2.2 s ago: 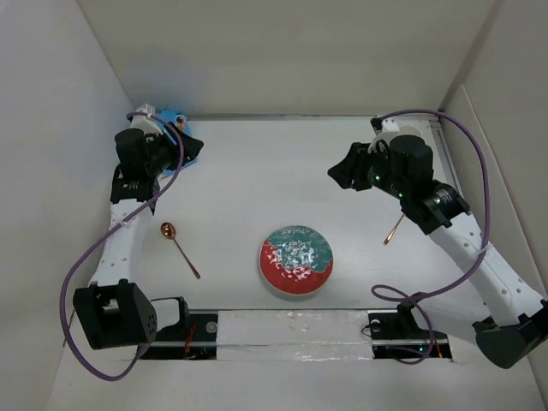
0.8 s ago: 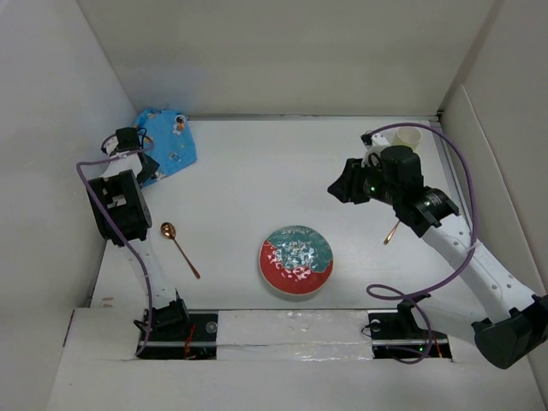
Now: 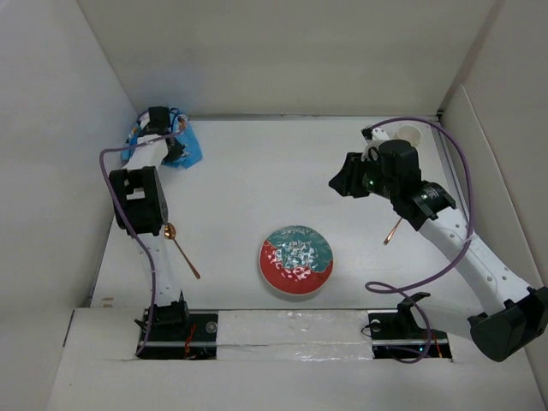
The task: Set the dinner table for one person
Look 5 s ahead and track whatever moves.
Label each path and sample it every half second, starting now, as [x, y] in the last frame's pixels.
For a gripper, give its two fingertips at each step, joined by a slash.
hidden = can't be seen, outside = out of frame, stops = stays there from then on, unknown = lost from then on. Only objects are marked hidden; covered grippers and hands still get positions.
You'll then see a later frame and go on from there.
blue patterned cloth placemat: [164, 142] [247, 120] [262, 173] [265, 179] [265, 179] [265, 178] [270, 165] [283, 123] [283, 103] [282, 162] [285, 176]
robot's left gripper: [177, 157]/[178, 156] [232, 46]/[234, 46] [206, 124]/[207, 123] [205, 134]/[207, 133] [206, 139]/[207, 138] [204, 138]/[205, 137] [199, 114]/[200, 113] [189, 52]/[190, 51] [187, 81]/[188, 80] [209, 187]/[210, 186] [206, 206]/[207, 205]
robot's right gripper: [329, 182]/[337, 181] [325, 166]/[340, 166] [322, 185]/[340, 188] [325, 199]/[340, 203] [323, 215]/[335, 217] [328, 209]/[328, 209] [350, 141]/[350, 141] [368, 71]/[368, 71] [383, 86]/[383, 86] [359, 190]/[359, 190] [368, 208]/[368, 208]

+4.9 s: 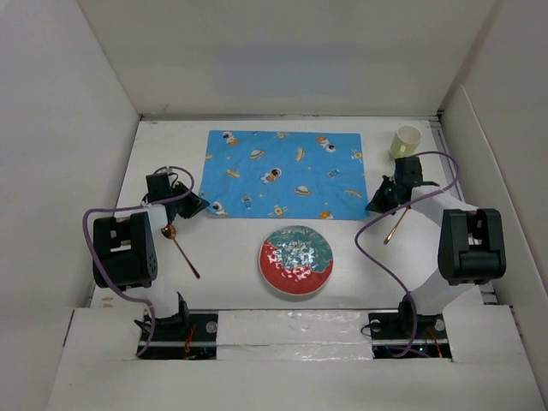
red and teal plate: [295, 260] [295, 260] [295, 260] [295, 260] [296, 253] [293, 220] [285, 172] [287, 178] stops
pale green mug: [405, 143] [405, 143] [405, 143] [405, 143] [405, 143] [405, 143] [405, 143] [405, 143] [405, 143] [405, 143] [393, 135]
robot's left gripper: [206, 204]/[207, 202] [203, 219]/[209, 214] [197, 175]/[199, 174] [236, 160]/[241, 159] [228, 161]/[234, 160] [220, 154]/[229, 152] [222, 156]/[232, 155] [222, 158]/[231, 158] [225, 170]/[231, 169] stops
robot's right gripper: [366, 207]/[366, 207] [375, 210]/[375, 210] [370, 203]/[370, 203] [326, 254]/[339, 258] [319, 257]/[319, 257] [314, 197]/[314, 197] [308, 177]/[308, 177] [313, 181]/[324, 188] [403, 128]/[410, 134] [416, 141]/[424, 148] [414, 145]/[414, 145]

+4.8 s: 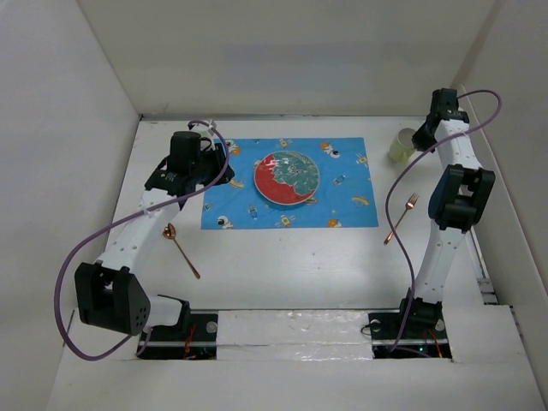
pale green mug: [403, 146] [373, 116] [354, 143] stops
copper fork: [401, 219] [401, 219] [401, 219] [401, 219] [401, 219] [401, 219] [399, 216] [345, 175] [283, 183] [242, 191] [241, 193]
robot's left gripper: [226, 173]/[233, 173] [228, 171]/[235, 170] [228, 171]/[235, 170] [228, 171]/[235, 170] [235, 170]/[237, 170] [237, 171]/[241, 170] [233, 169]/[238, 169] [230, 171]/[241, 169] [205, 154]/[218, 151] [206, 172]/[218, 169] [208, 180]/[220, 177]
robot's right gripper: [419, 148]/[419, 148] [388, 115]/[388, 115] [366, 140]/[366, 140] [358, 134]/[370, 139] [416, 185]/[416, 186] [399, 215]/[403, 218] [402, 214]/[402, 214] [354, 168]/[354, 168] [255, 174]/[255, 174] [242, 187]/[242, 187] [240, 189]/[243, 189]

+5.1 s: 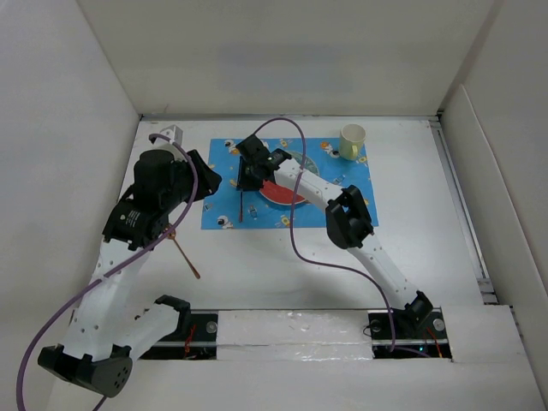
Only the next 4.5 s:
copper spoon: [180, 249] [180, 249] [180, 249] [181, 248] [204, 243] [308, 185] [333, 177] [332, 181] [331, 185] [331, 187]
robot's left gripper: [207, 180]/[219, 177] [194, 171]/[197, 170] [162, 170]/[171, 166] [164, 171]/[174, 168] [168, 174]/[177, 170] [191, 170]/[200, 165] [219, 163]/[228, 159] [225, 170]/[233, 167] [225, 175]/[234, 171] [223, 177]/[235, 173]
robot's right gripper: [239, 188]/[243, 189] [217, 196]/[217, 196] [176, 257]/[188, 247] [182, 249]/[187, 244] [200, 243]/[200, 243] [322, 158]/[322, 158] [333, 176]/[333, 176] [332, 179]/[332, 179] [333, 183]/[333, 183] [326, 184]/[342, 185]

